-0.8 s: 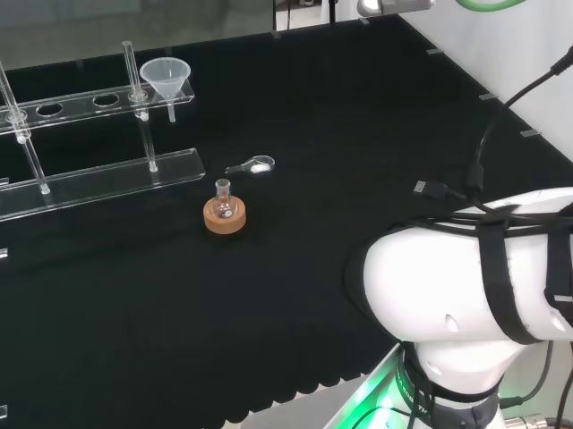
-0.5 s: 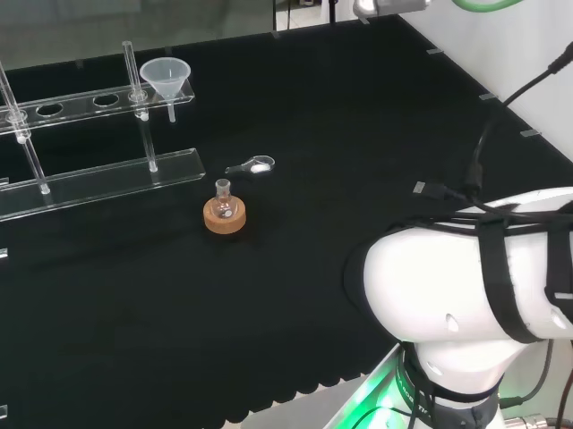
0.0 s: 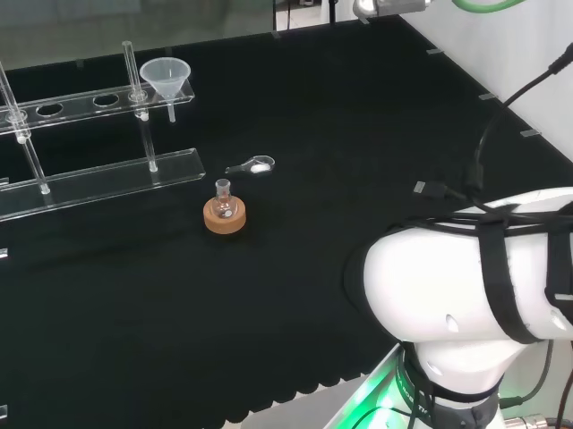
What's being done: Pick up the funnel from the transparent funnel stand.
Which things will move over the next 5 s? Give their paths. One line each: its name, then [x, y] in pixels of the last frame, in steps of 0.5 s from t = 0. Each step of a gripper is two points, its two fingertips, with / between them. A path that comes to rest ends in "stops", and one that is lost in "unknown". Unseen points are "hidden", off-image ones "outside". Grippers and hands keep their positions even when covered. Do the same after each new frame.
robot gripper: outside outside outside [223, 13]/[238, 0] [202, 23]/[219, 4] [179, 41]/[198, 18] [165, 60]/[185, 35] [153, 75]/[176, 49] [147, 86]/[174, 58] [145, 92]/[176, 63] [153, 95]/[181, 68]

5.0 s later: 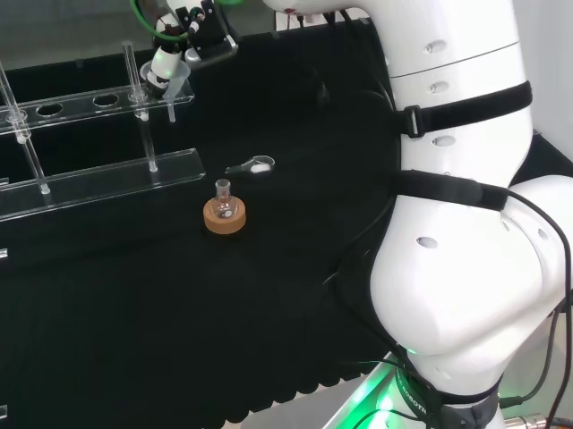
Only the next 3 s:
translucent plastic funnel: [167, 80] [167, 80] [167, 80] [167, 80] [167, 82] [167, 82] [164, 58]
robot gripper: [153, 95]/[181, 68] [149, 98]/[176, 72] [153, 98]/[169, 79] [154, 96]/[169, 78] [154, 96]/[168, 79] [155, 97]/[169, 79] [153, 75]/[168, 57]

